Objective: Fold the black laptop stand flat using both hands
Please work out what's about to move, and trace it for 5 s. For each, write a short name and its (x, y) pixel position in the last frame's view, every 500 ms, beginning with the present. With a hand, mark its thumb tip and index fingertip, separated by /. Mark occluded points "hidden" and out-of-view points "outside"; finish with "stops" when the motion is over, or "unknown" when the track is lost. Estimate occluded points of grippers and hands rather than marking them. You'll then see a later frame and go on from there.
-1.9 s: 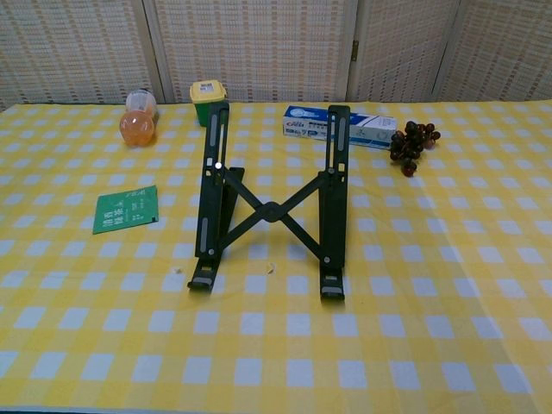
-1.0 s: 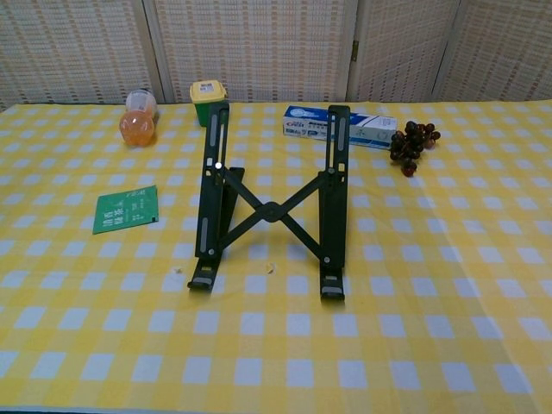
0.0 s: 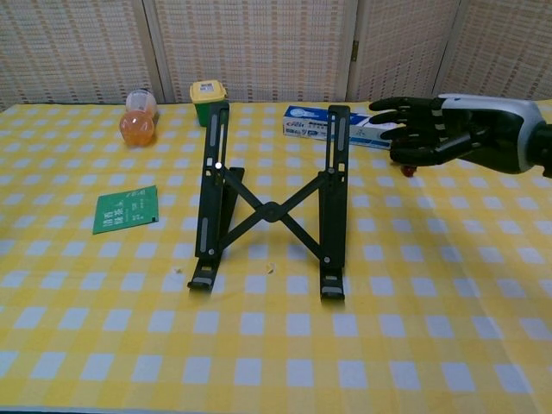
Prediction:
black folding laptop stand: (270, 207) (262, 208) (242, 211) (235, 224) (231, 227) (227, 236) (229, 241) (229, 243) (230, 242) (238, 239) (240, 237)
left robot hand: outside outside (0, 239)/(26, 143) (63, 264)/(110, 160) (68, 271)/(115, 168) (65, 272)/(110, 168) (66, 271)/(110, 166) (89, 277)/(135, 172) (136, 271)/(176, 174) (161, 248)/(191, 160) (158, 264)/(188, 185)
right robot hand: (391, 155)/(370, 107) (342, 154)/(332, 111) (325, 154)/(298, 111) (354, 210)/(295, 147) (339, 223)/(284, 161) (326, 229)/(277, 190) (323, 223)/(284, 196) (334, 196)/(289, 165) (349, 182)/(292, 144) (361, 205)/(291, 159) (367, 193)/(297, 145)

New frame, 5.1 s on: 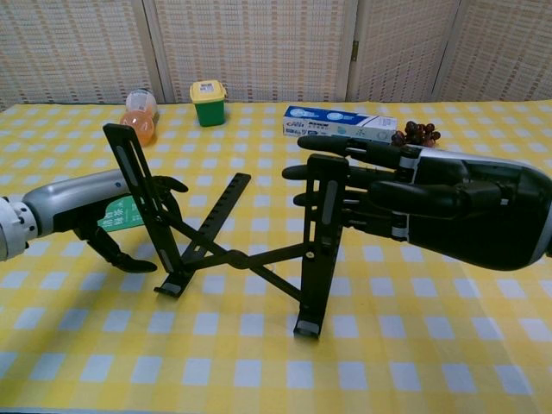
black folding laptop stand: (241, 237) (241, 237) (241, 237) (240, 238) (240, 238) (241, 237) (247, 232) (258, 243) (260, 246) stops
left robot hand: (157, 267)/(187, 190) (168, 257)/(191, 204) (172, 260)/(195, 215) (171, 260)/(193, 220) (166, 257)/(188, 222) (130, 244)/(160, 184) (106, 230)/(137, 158) (105, 205)/(136, 131) (132, 179)/(171, 117) (171, 185)/(216, 119) (203, 205)/(244, 143)
right robot hand: (368, 191)/(298, 142) (369, 185)/(302, 140) (367, 188)/(304, 144) (368, 190)/(304, 145) (364, 196)/(306, 146) (339, 197)/(297, 141) (341, 168)/(319, 118) (413, 93)/(418, 49) (444, 102)/(421, 36) (406, 193)/(387, 173) (385, 239)/(373, 223)

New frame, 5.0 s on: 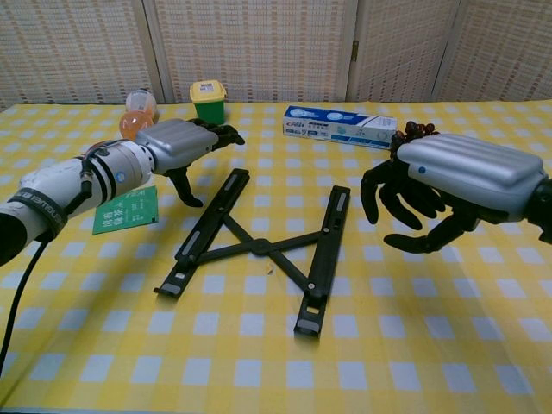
black folding laptop stand: (260, 247) (264, 248) (269, 252) (269, 252) (267, 253) (267, 256) (267, 259) (267, 260) (267, 260) (266, 260) (261, 259)
left robot hand: (203, 205)/(244, 143) (211, 211)/(251, 149) (213, 216)/(253, 154) (211, 219)/(250, 155) (215, 226)/(254, 163) (226, 238)/(267, 173) (223, 235)/(266, 165) (183, 204)/(218, 131) (155, 203)/(186, 130) (145, 206)/(175, 134) (142, 206)/(171, 134)
right robot hand: (385, 239)/(373, 223) (386, 247)/(375, 229) (372, 270)/(357, 246) (355, 277)/(340, 255) (330, 275)/(317, 254) (313, 275)/(298, 255) (305, 276)/(273, 243) (312, 280)/(228, 221) (314, 291)/(219, 258) (308, 299)/(216, 271) (295, 298)/(204, 271)

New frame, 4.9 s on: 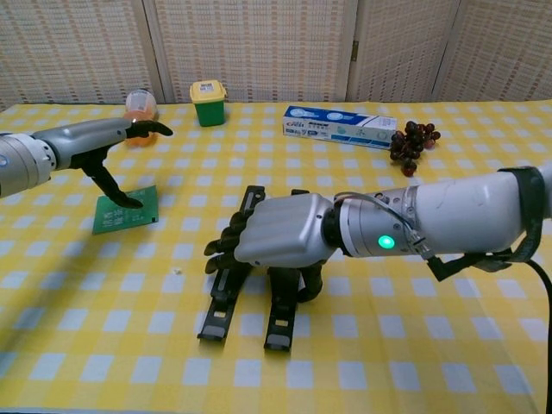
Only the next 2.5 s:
left robot hand: (143, 205)/(172, 134) (139, 207)/(168, 135) (136, 203)/(166, 130) (129, 187)/(157, 111) (28, 147)/(46, 58) outside
right robot hand: (297, 298)/(206, 272) (287, 295)/(206, 270) (281, 282)/(228, 260) (293, 267)/(205, 216) (424, 173)/(369, 79) outside

